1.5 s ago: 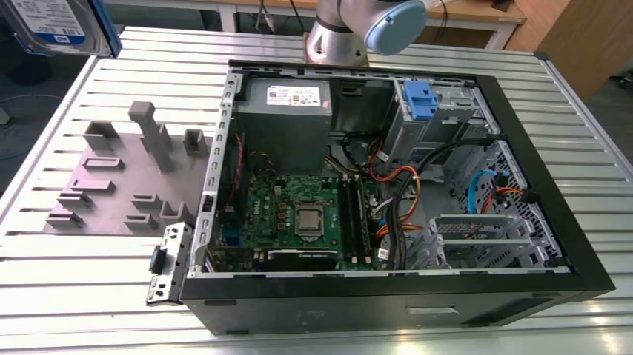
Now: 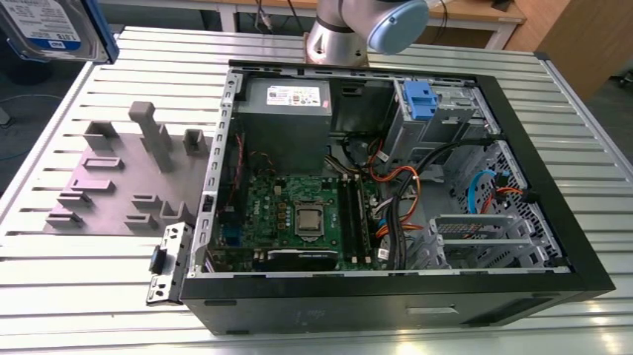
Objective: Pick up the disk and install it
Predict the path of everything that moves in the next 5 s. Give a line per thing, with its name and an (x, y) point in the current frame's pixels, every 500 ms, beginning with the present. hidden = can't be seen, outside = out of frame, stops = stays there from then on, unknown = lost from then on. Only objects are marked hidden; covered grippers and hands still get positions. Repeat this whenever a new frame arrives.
hard disk in blue caddy: (49, 20) (52, 20) (54, 20) (56, 20) (59, 20) (63, 20) (67, 20) (72, 21) (74, 21) stops

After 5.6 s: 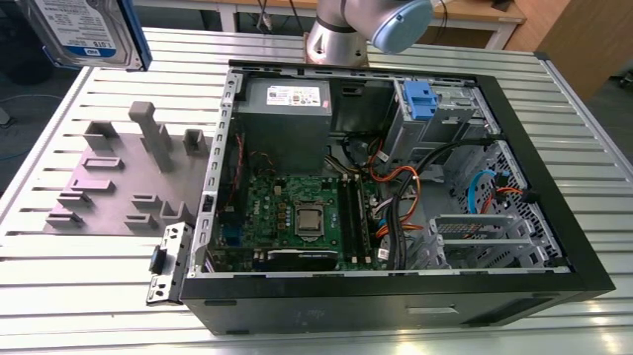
hard disk in blue caddy: (80, 23) (83, 23) (85, 24) (88, 24) (92, 25) (99, 25) (103, 26) (104, 27) (107, 28) (111, 28) (112, 28)

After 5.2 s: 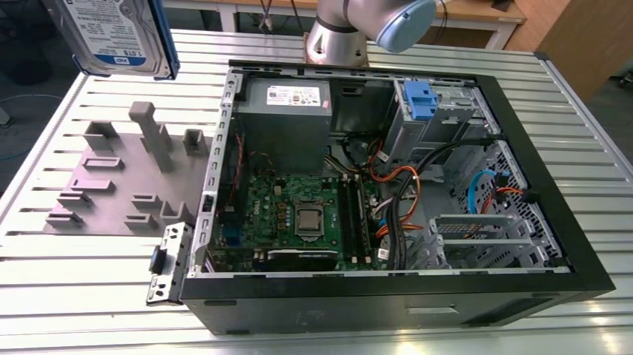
hard disk in blue caddy: (113, 28) (115, 28) (117, 28) (119, 29) (121, 31) (126, 31) (130, 31) (133, 31) (135, 31) (138, 31) (141, 32)

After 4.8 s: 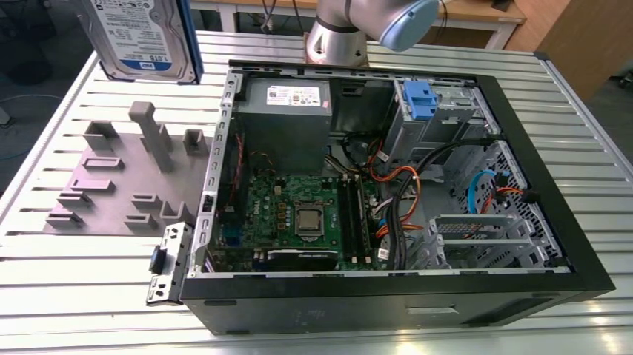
hard disk in blue caddy: (139, 32) (144, 32) (149, 32) (153, 32) (157, 32) (159, 32) (160, 32) (162, 32) (164, 32) (167, 33) (171, 33)

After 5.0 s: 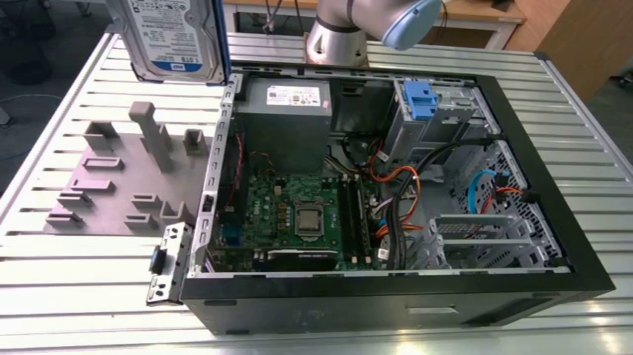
hard disk in blue caddy: (171, 33) (171, 34) (170, 35) (170, 36) (173, 36) (176, 36) (179, 36) (182, 37) (185, 37) (188, 37) (191, 37)

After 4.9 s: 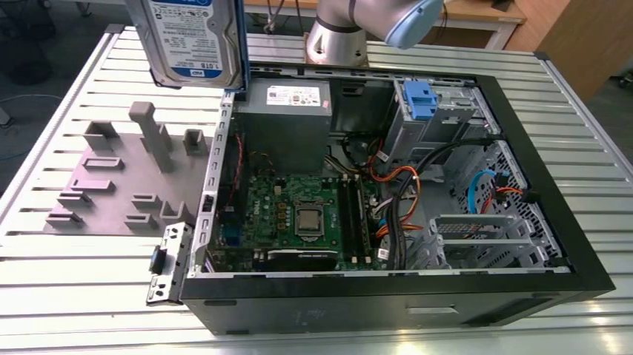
hard disk in blue caddy: (191, 37) (194, 37) (197, 37) (201, 37) (205, 37) (208, 38) (212, 38) (215, 38) (218, 38) stops

